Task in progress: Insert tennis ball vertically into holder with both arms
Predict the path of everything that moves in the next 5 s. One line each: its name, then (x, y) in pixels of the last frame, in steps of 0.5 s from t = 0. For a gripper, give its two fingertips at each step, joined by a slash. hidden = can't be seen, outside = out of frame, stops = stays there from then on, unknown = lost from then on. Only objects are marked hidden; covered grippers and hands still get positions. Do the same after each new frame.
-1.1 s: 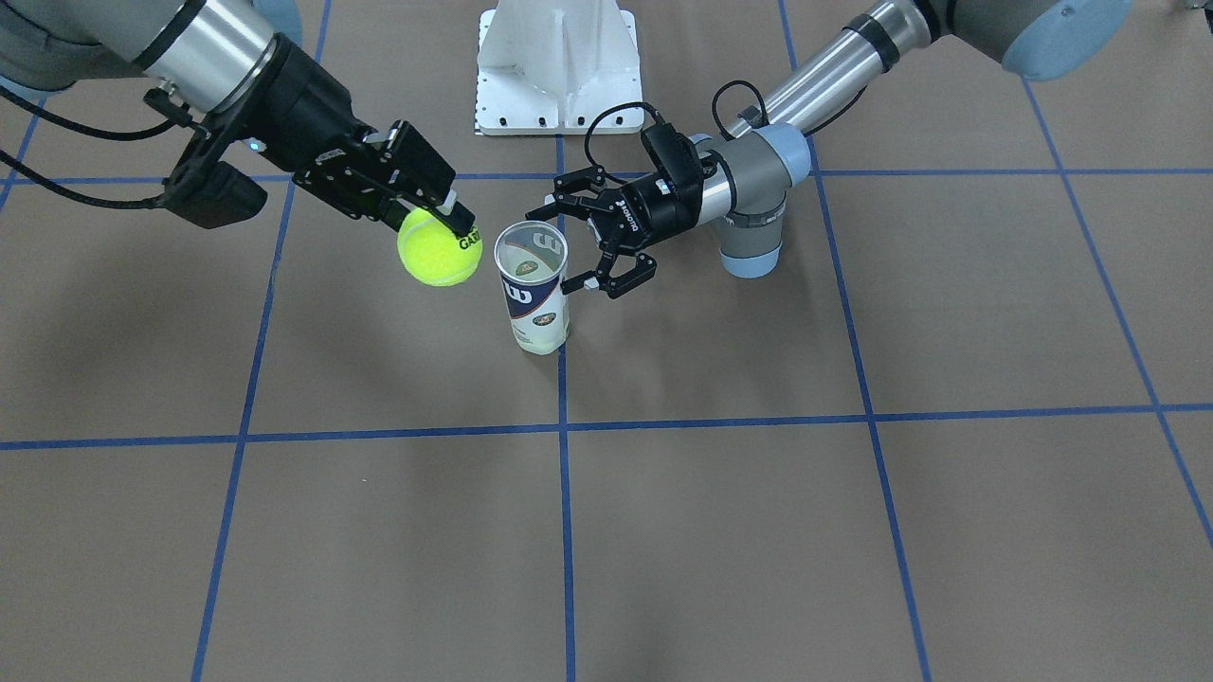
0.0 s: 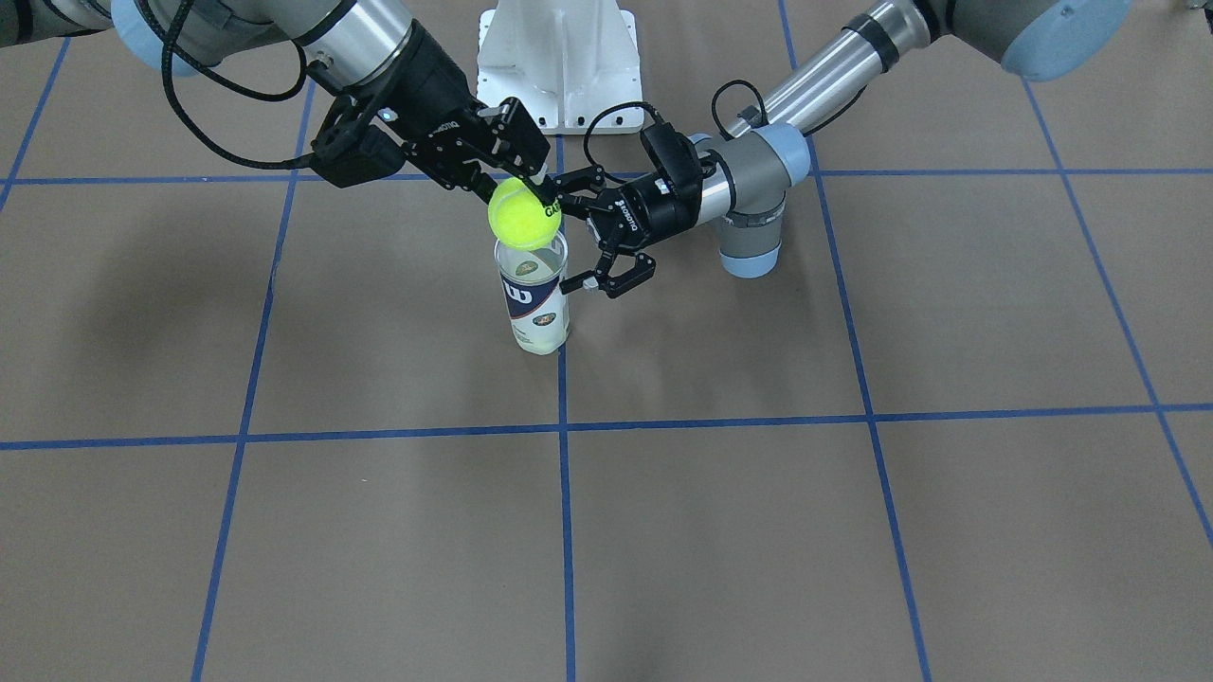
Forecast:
yellow tennis ball: (525, 212) (533, 259) (534, 283) stops
robot's left gripper: (558, 286)/(526, 224) (558, 286)/(526, 224) (558, 286)/(526, 224) (553, 275)/(521, 212) (547, 244)/(515, 176) (610, 272)/(569, 204) (790, 374)/(727, 314) (1045, 429)/(959, 384) outside outside outside
robot's right gripper: (553, 199)/(509, 208) (560, 180)/(496, 195) (557, 180)/(492, 195) (530, 199)/(462, 213) (476, 243)/(401, 251) (336, 318)/(250, 323) (103, 404)/(3, 411) outside outside outside outside

